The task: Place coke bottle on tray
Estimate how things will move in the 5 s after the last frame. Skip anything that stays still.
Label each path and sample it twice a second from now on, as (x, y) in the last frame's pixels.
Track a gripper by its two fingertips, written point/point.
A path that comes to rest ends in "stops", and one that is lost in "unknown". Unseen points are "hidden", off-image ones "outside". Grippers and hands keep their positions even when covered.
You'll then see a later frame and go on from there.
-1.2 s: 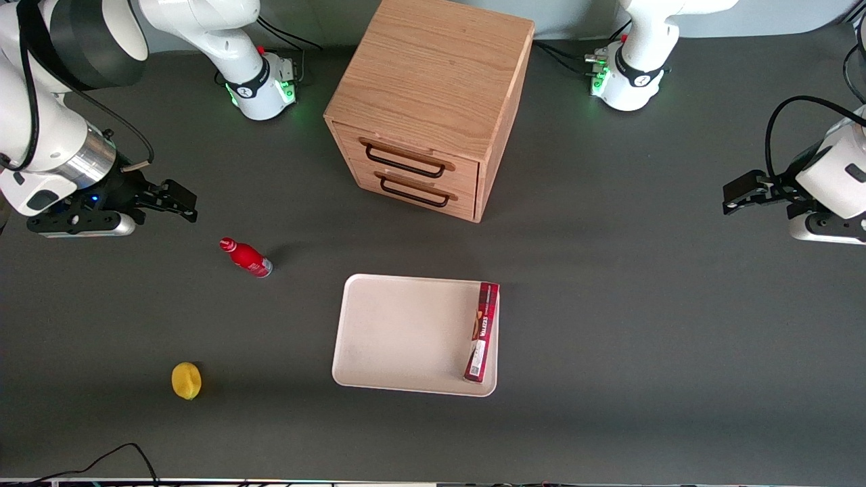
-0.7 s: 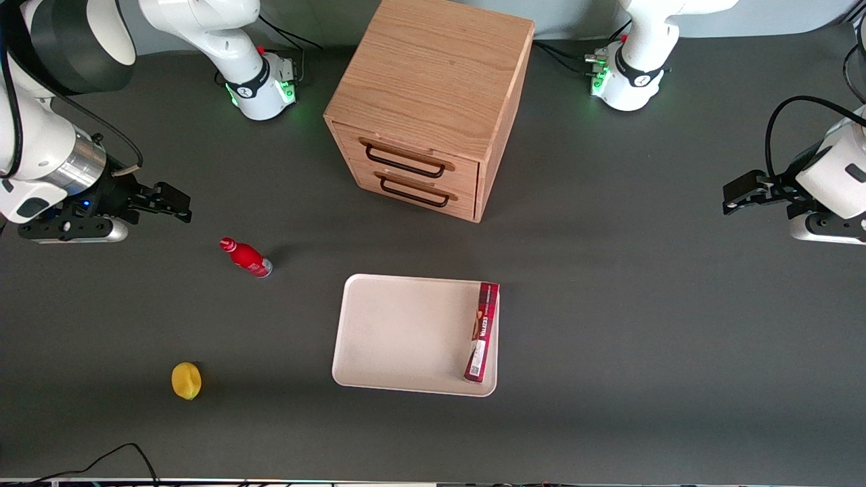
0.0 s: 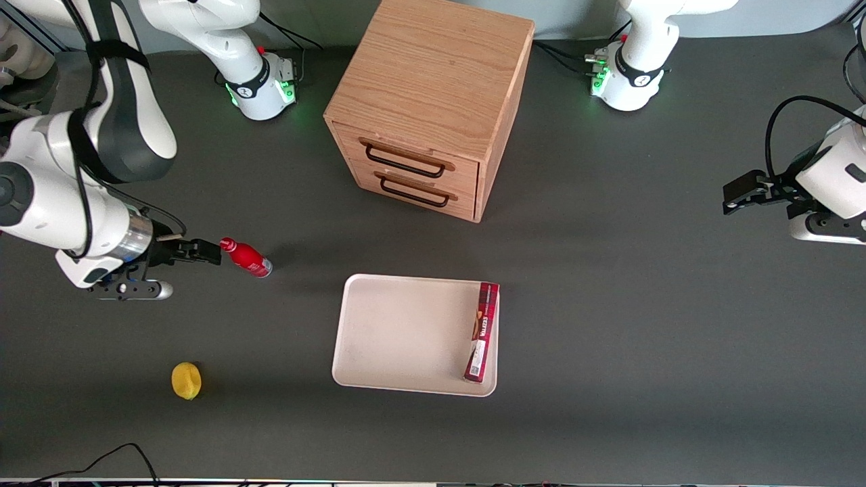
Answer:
red coke bottle: (248, 258) (248, 258) (248, 258) (248, 258) (247, 258) (246, 257) (215, 239) (188, 229) (235, 248) (304, 280) (328, 314)
gripper: (176, 261)/(219, 261) (204, 261)/(243, 260) (209, 246)/(247, 245) (210, 246)/(245, 245) (224, 247)/(237, 247) (222, 245)/(234, 245) (182, 226)/(196, 225) (132, 202)/(149, 202) (198, 243)/(214, 244) (302, 270)/(318, 273) (334, 320)/(348, 323)

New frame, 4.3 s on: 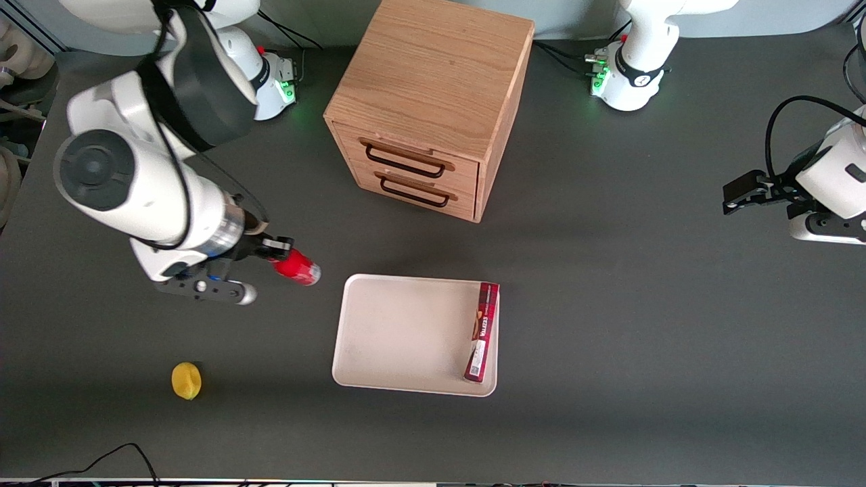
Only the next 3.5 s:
red coke bottle: (294, 265) (318, 300) (342, 334) (352, 349) stops
gripper: (268, 253)/(284, 255) (323, 299)/(338, 303) (339, 327)/(353, 330) (335, 333)/(349, 337) (334, 337)/(351, 342) (309, 325)/(350, 337) (235, 264)/(282, 268) (133, 199)/(182, 197)

